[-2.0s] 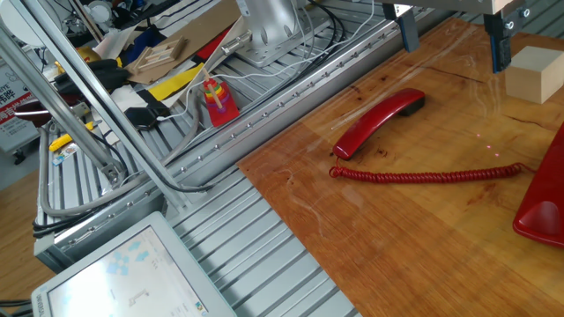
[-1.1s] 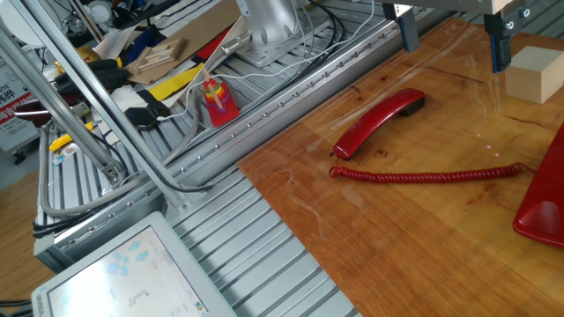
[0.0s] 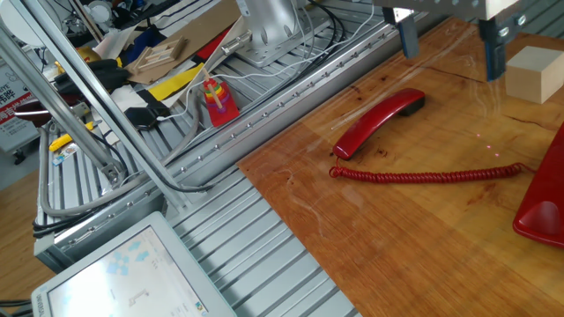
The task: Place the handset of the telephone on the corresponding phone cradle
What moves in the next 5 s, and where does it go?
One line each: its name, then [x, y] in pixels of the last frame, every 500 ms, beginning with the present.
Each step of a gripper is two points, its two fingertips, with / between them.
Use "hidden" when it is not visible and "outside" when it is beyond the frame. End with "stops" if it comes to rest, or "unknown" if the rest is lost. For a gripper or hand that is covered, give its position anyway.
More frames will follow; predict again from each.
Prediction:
robot gripper: [412, 56]/[492, 79] [419, 70]/[472, 88] [452, 70]/[471, 76] [462, 65]/[471, 68] [468, 64]/[476, 65] [471, 63]/[478, 64] [465, 63]/[472, 65] [453, 64]/[461, 67] [404, 65]/[410, 67] [309, 55]/[314, 57] [290, 42]/[294, 45]

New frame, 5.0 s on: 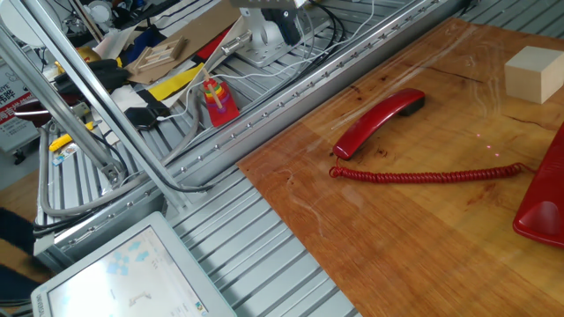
robot gripper: [290, 42]/[294, 45] [275, 70]/[279, 73] [276, 74]/[281, 76] [278, 70]/[282, 73] outside [276, 48]/[280, 51] [280, 126]/[284, 128] [308, 142]/[312, 145] [310, 144]/[315, 147] [308, 142]/[312, 144] [298, 155]/[302, 157]

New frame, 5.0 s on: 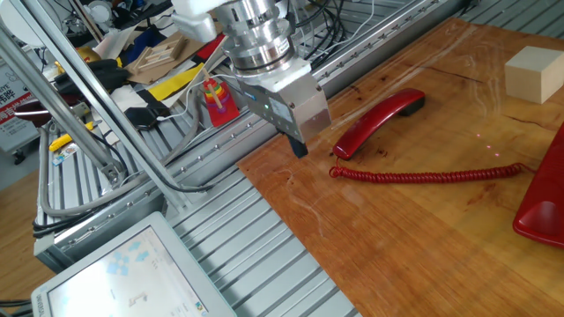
robot gripper: [298, 155]/[302, 157] [289, 192]/[293, 195] [295, 176]/[315, 184] [308, 148]/[344, 163] [320, 123]/[349, 142] [315, 120]/[342, 144] [326, 127]/[350, 149] [328, 132]/[354, 153] [330, 133]/[353, 152] [335, 134]/[351, 149] [339, 138]/[352, 147]

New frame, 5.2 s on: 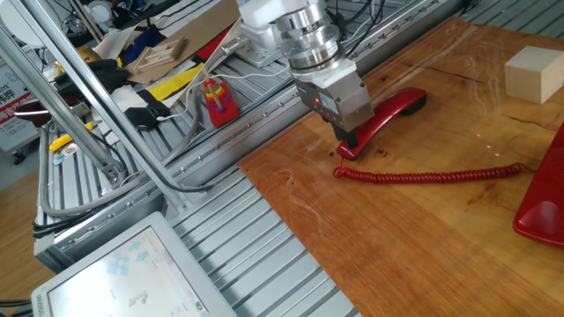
robot gripper: [341, 139]/[352, 147] [339, 137]/[358, 147] [333, 136]/[367, 150] [333, 133]/[364, 149] [333, 132]/[357, 148] [335, 133]/[352, 148] [341, 139]/[354, 147] [334, 138]/[359, 149] [328, 137]/[364, 151] stops

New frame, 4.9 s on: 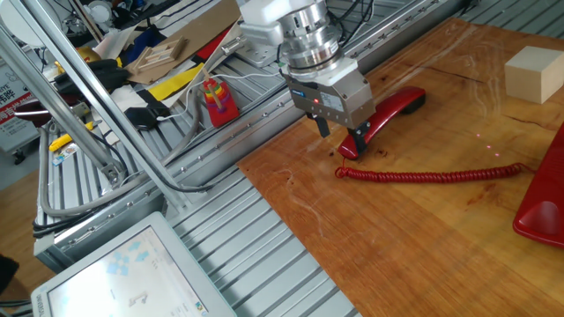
robot gripper: [326, 136]/[361, 151] [334, 128]/[371, 142] [343, 119]/[383, 130] [351, 110]/[393, 120] [357, 112]/[392, 121] [363, 116]/[390, 125] [361, 118]/[388, 127] [360, 120]/[386, 130] [353, 122]/[385, 133] [347, 123]/[384, 137] [348, 123]/[385, 137]

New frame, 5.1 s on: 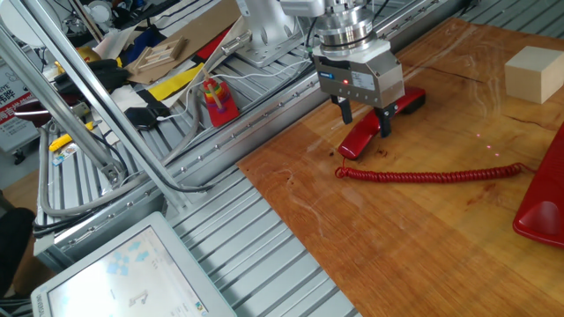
robot gripper: [348, 122]/[385, 137] [353, 123]/[380, 133] [355, 116]/[388, 125] [360, 108]/[401, 116] [363, 108]/[400, 117] [365, 111]/[394, 121] [368, 114]/[395, 124] [370, 112]/[399, 122] [373, 110]/[403, 118] stops

